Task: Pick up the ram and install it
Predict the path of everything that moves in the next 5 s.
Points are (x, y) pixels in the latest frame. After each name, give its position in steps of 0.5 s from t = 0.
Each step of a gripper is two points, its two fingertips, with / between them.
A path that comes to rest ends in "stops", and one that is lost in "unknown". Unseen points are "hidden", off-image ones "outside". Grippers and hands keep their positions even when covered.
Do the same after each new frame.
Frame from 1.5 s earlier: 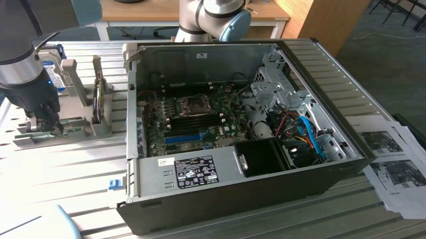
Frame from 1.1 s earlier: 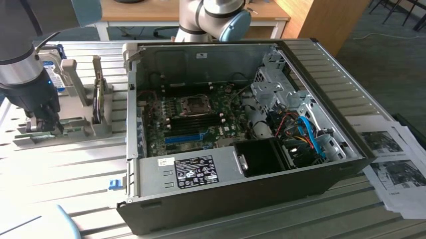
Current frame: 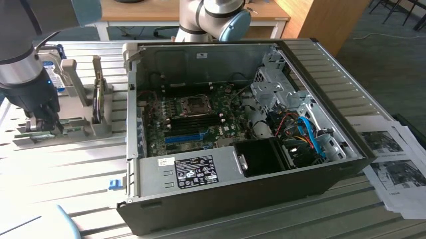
green RAM stick: (49, 134) (48, 132) (46, 130) (45, 128) (43, 126) (41, 124) (39, 121) (37, 119) (36, 116) (34, 112) (32, 109)
black robot gripper: (58, 134)/(58, 131) (56, 132)/(57, 129) (55, 130)/(55, 128) (53, 128)/(54, 126) (52, 126)/(52, 124) (50, 124)/(51, 121) (48, 121)/(49, 118) (46, 118)/(47, 116) (44, 115)/(45, 112) (43, 112)/(43, 109) (41, 108)/(41, 106)

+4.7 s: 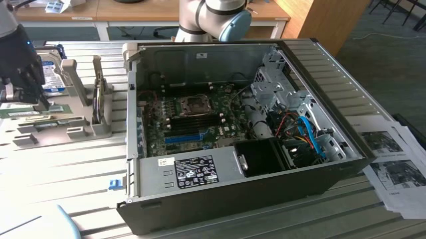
green RAM stick: (33, 111) (32, 107) (30, 104) (28, 100) (27, 97) (25, 93) (23, 90) (22, 86) (20, 83) (18, 79) (16, 75)
black robot gripper: (42, 110)/(43, 108) (40, 107)/(41, 104) (38, 104)/(39, 101) (36, 100)/(37, 98) (34, 97)/(35, 94) (32, 93)/(32, 90) (30, 89)/(30, 87) (27, 85)/(28, 83) (25, 82)/(26, 79) (23, 78)/(24, 75) (21, 73)/(22, 71)

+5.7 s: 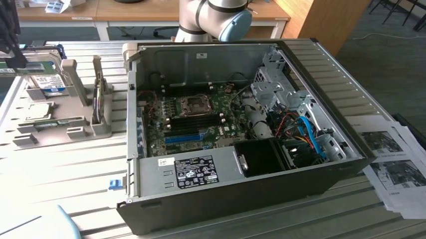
green RAM stick: (14, 70) (12, 66) (10, 62) (11, 62) (13, 62) (15, 62) (17, 62) (22, 62) (28, 61) (33, 61) (39, 61)
black robot gripper: (18, 68)/(19, 65) (16, 64)/(17, 62) (14, 61)/(14, 58) (15, 60)/(16, 58) (17, 60)/(18, 57) (20, 60)/(20, 57) (22, 60)/(23, 57) (28, 60)/(29, 57) (35, 59)/(35, 57) (41, 59)/(42, 56) (47, 59)/(48, 56)

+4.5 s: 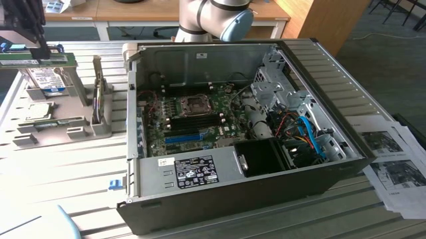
green RAM stick: (33, 61) (39, 61) (43, 60) (48, 60) (52, 60) (56, 60) (60, 60) (64, 59) (69, 59) (73, 59) (78, 59)
black robot gripper: (41, 59)/(42, 56) (47, 59)/(48, 56) (53, 58)/(54, 56) (59, 58)/(60, 56) (64, 58)/(64, 55) (68, 58)/(69, 55) (72, 58)/(73, 55) (76, 57)/(77, 55) (81, 57)/(81, 54) (85, 57)/(85, 54) (89, 57)/(90, 54)

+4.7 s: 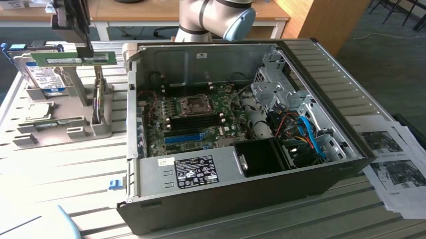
green RAM stick: (75, 59) (80, 59) (85, 58) (91, 58) (96, 58) (102, 58) (107, 58) (112, 58) (118, 58) (124, 57) (130, 57)
black robot gripper: (86, 57)/(87, 54) (91, 57)/(92, 54) (96, 56)/(97, 54) (101, 56)/(102, 54) (107, 56)/(108, 54) (113, 56)/(113, 54) (119, 56)/(119, 53) (124, 56)/(124, 53) (129, 56)/(130, 53) (135, 55)/(136, 53) (141, 55)/(142, 53)

